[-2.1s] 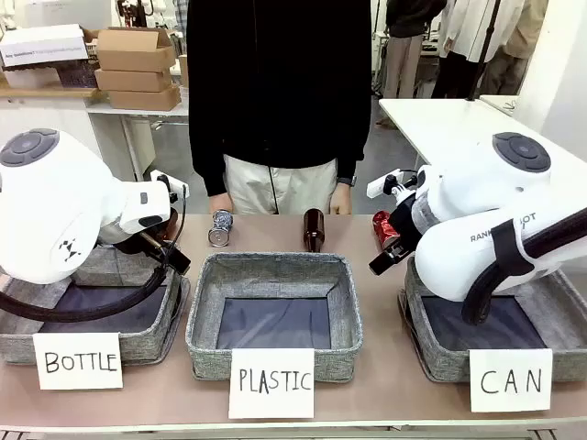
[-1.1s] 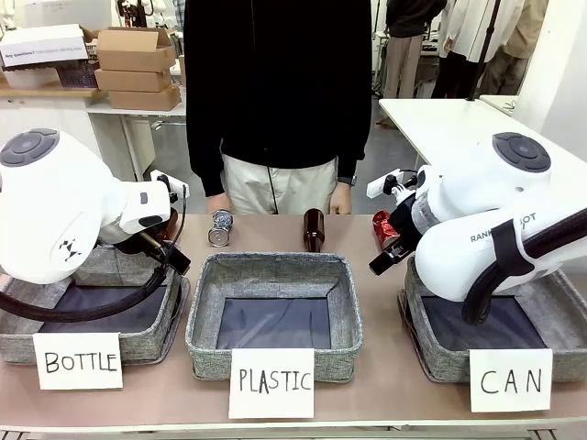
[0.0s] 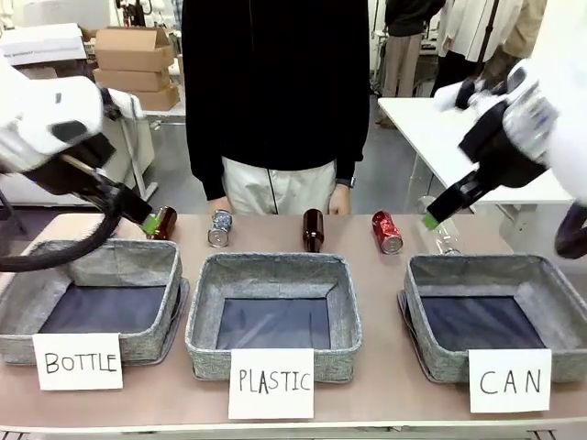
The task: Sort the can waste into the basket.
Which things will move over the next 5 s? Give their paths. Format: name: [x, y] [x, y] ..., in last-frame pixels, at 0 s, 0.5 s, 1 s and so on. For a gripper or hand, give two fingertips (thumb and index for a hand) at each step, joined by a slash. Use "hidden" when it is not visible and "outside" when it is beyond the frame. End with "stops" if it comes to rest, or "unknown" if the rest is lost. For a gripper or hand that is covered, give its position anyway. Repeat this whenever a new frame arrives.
brown glass bottle: [314, 230] [314, 230] [314, 230] [314, 230] [300, 210] [282, 94] [275, 33] [268, 38] [238, 38] [175, 145] [103, 279]
hand on the left: [229, 220]/[223, 230] [229, 221]/[223, 231] [229, 221]/[223, 231] [228, 221]/[222, 231] [227, 220]/[221, 231] [229, 217]/[223, 227] [244, 148]/[245, 161] [268, 38]/[278, 52] [252, 39]/[246, 55] [192, 148]/[166, 155] [121, 284]/[74, 280]
hand on the right: [331, 214]/[338, 221] [332, 214]/[338, 221] [322, 200]/[326, 209] [306, 203]/[315, 212] [289, 206]/[306, 217] [285, 77]/[283, 101] [288, 15]/[278, 42] [285, 26]/[283, 50] [313, 180]/[319, 187] [325, 211]/[331, 215] [332, 211]/[338, 215]
robot's left gripper: [152, 228]/[115, 208] [116, 170]/[106, 180] [31, 120]/[62, 170] [27, 126]/[56, 172] [26, 125]/[55, 171] [26, 125]/[55, 171] [26, 125]/[55, 171] [6, 117]/[18, 142] [11, 133]/[16, 146] outside outside
robot's right gripper: [464, 202]/[428, 222] [475, 209]/[455, 198] [519, 207]/[516, 162] [517, 211]/[517, 167] [520, 210]/[521, 166] stops

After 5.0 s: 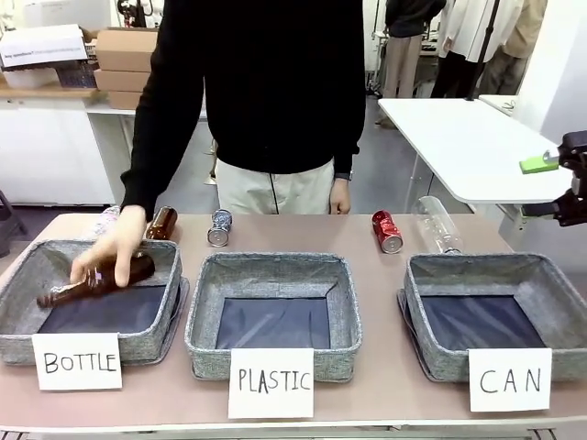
brown glass bottle: [103, 279] [118, 303] stops
large clear plastic bottle: [440, 227] [440, 227] [440, 227] [440, 227] [440, 227] [440, 227] [441, 227] [403, 174] [328, 72] [290, 65] [270, 255]
hand on the left: [121, 284]/[74, 280] [168, 245]/[141, 245] [216, 175]/[214, 186] [214, 221]/[208, 230] [221, 221]/[215, 231] [228, 221]/[221, 231] [230, 221]/[224, 231] outside outside outside outside
hand on the right: [332, 211]/[338, 215] [329, 210]/[336, 216] [321, 211]/[328, 217] [322, 207]/[329, 213] [336, 197]/[344, 204] [349, 187]/[359, 196] [393, 197]/[413, 197] [378, 173]/[408, 175] [319, 68]/[331, 84] [311, 49]/[300, 80] [283, 245]/[305, 268]
robot's left gripper: outside outside [95, 127]/[77, 124] [97, 107]/[69, 102] [151, 166]/[121, 155] [159, 174]/[130, 164] [196, 217]/[166, 208] [232, 225]/[199, 228] [245, 223]/[213, 228] [239, 229]/[208, 232] [229, 232]/[223, 233]

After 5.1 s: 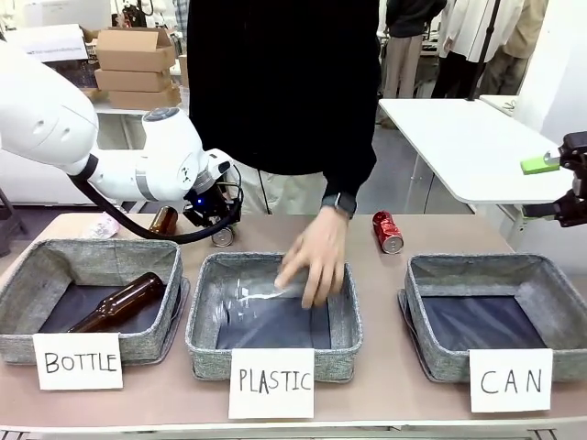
brown glass bottle: [160, 228] [160, 228] [160, 228] [160, 228] [160, 228] [160, 228] hidden hidden [268, 45] [261, 43] [255, 44]
large clear plastic bottle: [266, 293] [275, 318] stops
dark Pepsi can: [224, 228] [218, 223] [180, 195] [71, 137] [48, 187] [135, 211] [347, 241] [427, 249] [468, 251] [486, 250] [473, 302]
hand on the left: outside outside outside [213, 220]/[207, 230] [212, 221]/[205, 231] [214, 219]/[208, 230] outside outside [255, 47]/[269, 67] [249, 41]/[263, 61] [242, 40]/[257, 60]
hand on the right: [278, 284]/[305, 306] [278, 252]/[291, 285] [315, 177]/[319, 187] [316, 210]/[322, 216] [314, 212]/[321, 218] [315, 212]/[322, 219] outside outside outside outside outside
robot's left gripper: [235, 231]/[216, 233] [230, 230]/[217, 231] [205, 207]/[191, 208] [83, 135]/[69, 138] [60, 208]/[56, 202] [117, 222]/[116, 214] [351, 256]/[355, 239] [463, 296]/[464, 273] [468, 278]/[466, 257] [486, 268]/[480, 248] [487, 275]/[478, 242]
robot's right gripper: [522, 213]/[521, 169] [522, 213]/[521, 169] [522, 213]/[522, 169] [522, 213]/[522, 169] [522, 213]/[522, 169] [544, 219]/[539, 178] outside outside outside outside outside

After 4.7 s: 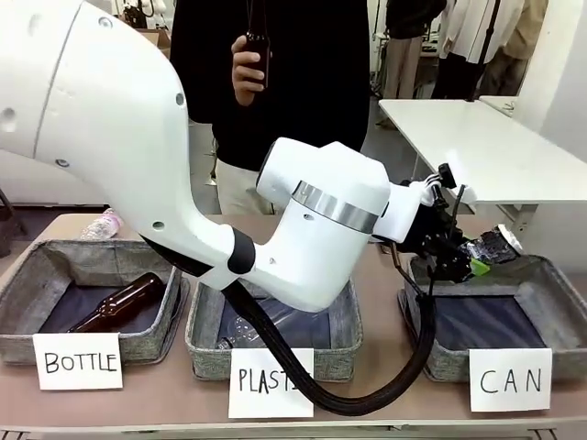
brown glass bottle: [257, 42] [253, 46] [251, 47] [247, 46] [236, 51] [154, 173] [72, 301] [77, 306] stops
small plastic bottle with pink label: [105, 226] [105, 226] hidden [105, 226] [105, 226] [105, 226] hidden [105, 226] [105, 226] [105, 226] [144, 203]
dark Pepsi can: [488, 248] [462, 338] [469, 334] stops
hand on the left: [245, 38]/[260, 57] [240, 42]/[256, 62] [238, 43]/[254, 63] [234, 42]/[249, 63] [252, 63]/[236, 71] [175, 169]/[137, 179] [101, 273]/[67, 280] [195, 172]/[184, 180] [219, 201]/[212, 212] [213, 217]/[207, 228] [219, 195]/[215, 208]
hand on the right: outside outside outside [327, 214]/[333, 224] [327, 214]/[333, 224] [326, 213]/[332, 221] [326, 210]/[332, 216] [321, 212]/[327, 219] [312, 211]/[318, 218] stops
robot's left gripper: [484, 278]/[472, 235] [486, 278]/[475, 237] [453, 254]/[438, 214] [200, 189]/[177, 175] [24, 132]/[23, 158] [28, 127]/[31, 156] stops
robot's right gripper: outside outside outside outside outside [548, 213]/[557, 154] [523, 211]/[525, 152] [528, 210]/[532, 151] [520, 218]/[513, 165] [417, 222]/[382, 212] [418, 219]/[382, 214]

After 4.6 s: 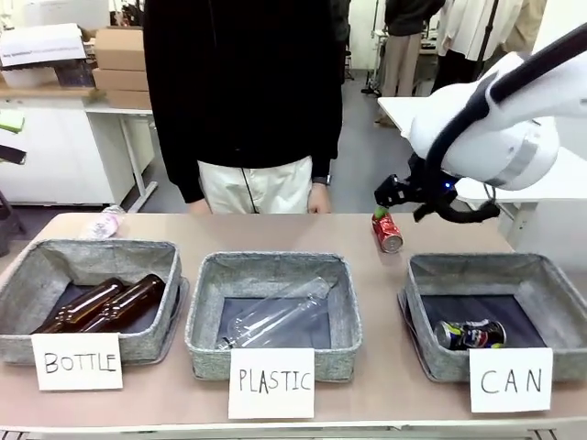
small plastic bottle with pink label: [105, 226] [154, 198] [204, 169] [244, 142] [243, 122] [238, 170] [229, 264] [224, 320] stops
red soda can: [387, 232] [387, 232] [387, 232] [387, 232] [387, 233] [397, 222] [414, 204] [437, 205] [470, 237] [475, 286] [468, 309]
hand on the left: [211, 218]/[205, 228] [221, 189]/[218, 203] [232, 159]/[230, 178] [243, 133]/[241, 154] [255, 121]/[242, 136] [255, 125]/[239, 137] [247, 138]/[233, 152] [236, 163]/[225, 177] [220, 204]/[212, 216] [213, 221]/[206, 232] [214, 222]/[208, 232]
hand on the right: [309, 211]/[316, 217] [315, 211]/[321, 218] [321, 212]/[327, 219] [326, 212]/[332, 220] [327, 212]/[333, 221] [328, 213]/[335, 221] [329, 213]/[336, 221] [327, 212]/[334, 220] [320, 212]/[326, 218] stops
robot's right gripper: [415, 220]/[380, 214] [419, 216]/[383, 214] [408, 223]/[377, 228] [398, 236]/[367, 240] [388, 243]/[380, 243] [393, 242]/[378, 243] [399, 225]/[383, 226] [459, 230]/[444, 229] [490, 268]/[477, 268] [489, 263]/[471, 263] [496, 259]/[468, 260]

